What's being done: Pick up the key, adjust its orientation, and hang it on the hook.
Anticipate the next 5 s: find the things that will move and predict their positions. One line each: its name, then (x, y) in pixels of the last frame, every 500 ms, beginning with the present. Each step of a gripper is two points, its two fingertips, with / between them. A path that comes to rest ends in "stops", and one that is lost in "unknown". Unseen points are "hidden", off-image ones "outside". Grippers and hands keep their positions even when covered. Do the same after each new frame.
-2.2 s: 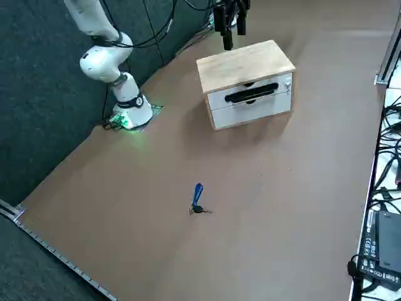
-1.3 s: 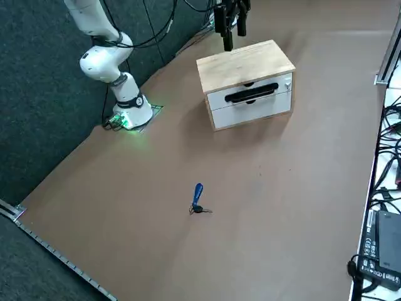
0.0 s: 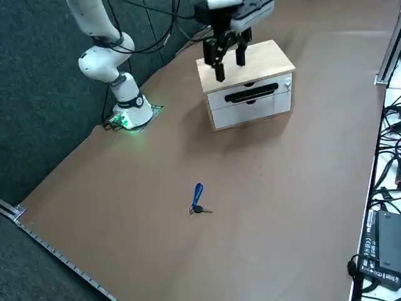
black two-finger gripper: (221, 81)/(241, 65) (205, 99)/(232, 92) (195, 116)/(224, 114) (190, 132)/(218, 133) (184, 148)/(211, 153) (182, 163)/(207, 168) (181, 177)/(204, 182) (183, 183)/(206, 187) (185, 188)/(208, 191) (185, 190)/(208, 193) (188, 192)/(206, 195)

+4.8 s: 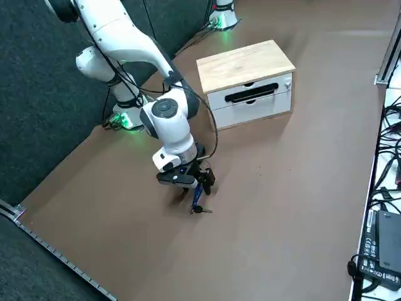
keys with blue tag: (199, 199) (199, 199) (200, 197) (205, 189) (212, 179) (229, 152) (246, 140) (258, 129) (266, 120) (275, 111) (278, 107)
black two-finger gripper: (186, 191)/(208, 194) (191, 193)/(203, 195) (196, 191)/(201, 192) (201, 181)/(206, 182) (206, 169)/(212, 169) (219, 144)/(224, 142) (233, 135)/(238, 132) (244, 128)/(248, 125) (255, 122)/(257, 119) (265, 116)/(266, 112) (271, 113)/(269, 110)

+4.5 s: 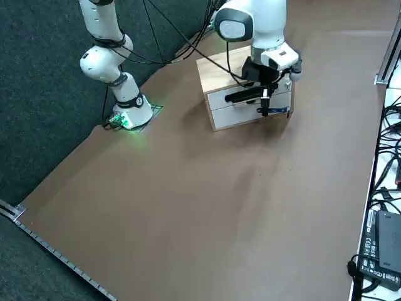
keys with blue tag: (275, 111) (278, 107) (282, 103) (284, 100) (285, 98) (284, 96) (284, 97) (283, 98) (282, 99) stops
black two-finger gripper: (265, 116)/(266, 112) (271, 113)/(269, 110) (277, 110)/(273, 108) (281, 107)/(277, 105) (285, 104)/(281, 102) (285, 102)/(281, 100) (284, 103)/(280, 102) (283, 104)/(279, 103) (282, 105)/(278, 104) (280, 106)/(276, 105) (279, 107)/(274, 105)

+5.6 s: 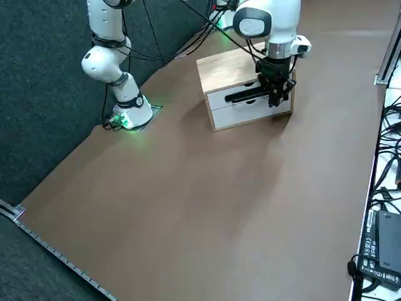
black two-finger gripper: (276, 106)/(272, 105) (276, 105)/(272, 104) (276, 105)/(272, 103) (276, 104)/(272, 103) (276, 104)/(272, 102) (281, 104)/(268, 100) (287, 105)/(265, 98) (289, 106)/(267, 99) (289, 106)/(267, 98) (279, 103)/(262, 90) (267, 96)/(256, 79)

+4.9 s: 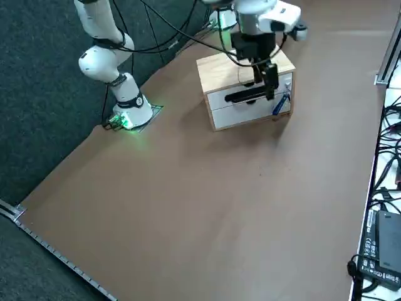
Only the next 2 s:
black two-finger gripper: (270, 100)/(258, 83) (249, 78)/(246, 63) (241, 65)/(245, 49) (234, 52)/(243, 36) (227, 38)/(241, 23)

